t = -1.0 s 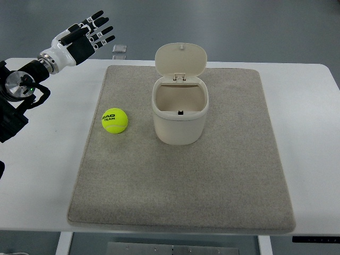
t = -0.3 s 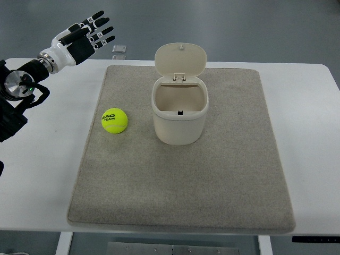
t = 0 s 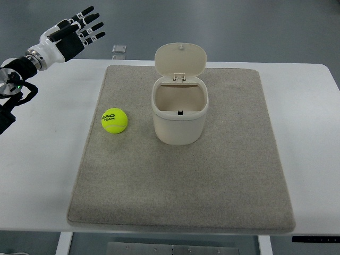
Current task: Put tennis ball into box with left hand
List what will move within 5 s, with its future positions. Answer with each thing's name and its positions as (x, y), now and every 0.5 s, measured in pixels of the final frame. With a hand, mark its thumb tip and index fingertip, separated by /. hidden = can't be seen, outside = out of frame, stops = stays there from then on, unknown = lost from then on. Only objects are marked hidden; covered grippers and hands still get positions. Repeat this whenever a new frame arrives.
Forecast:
yellow tennis ball: (115, 121) (115, 121) (115, 121) (115, 121) (115, 121) (115, 121) (114, 120) (114, 112) (117, 96) (148, 88) (173, 88)
black and white robot hand: (77, 27)/(93, 8) (85, 46)/(84, 16) (81, 87)/(94, 49) (85, 119)/(110, 80) (101, 132)/(132, 99) (104, 132)/(130, 110) (107, 133)/(129, 115) (106, 124)/(129, 107) (106, 107)/(135, 91) (135, 99)/(167, 86) (159, 96)/(192, 85)

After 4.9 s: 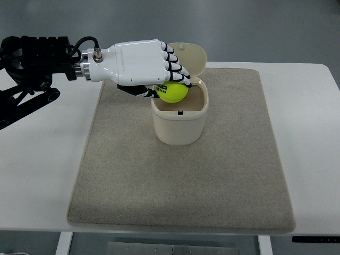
yellow tennis ball: (172, 87) (179, 95) (186, 104) (189, 108) stops
black and white robot hand: (159, 96)/(191, 86) (160, 97)/(197, 85) (162, 99)/(204, 84) (132, 94)/(175, 66) (111, 73)/(133, 24) (107, 50)/(98, 1) (114, 39)/(100, 0) (115, 32)/(107, 3) (88, 36)/(98, 12) (59, 50)/(81, 30) (55, 51)/(78, 34)

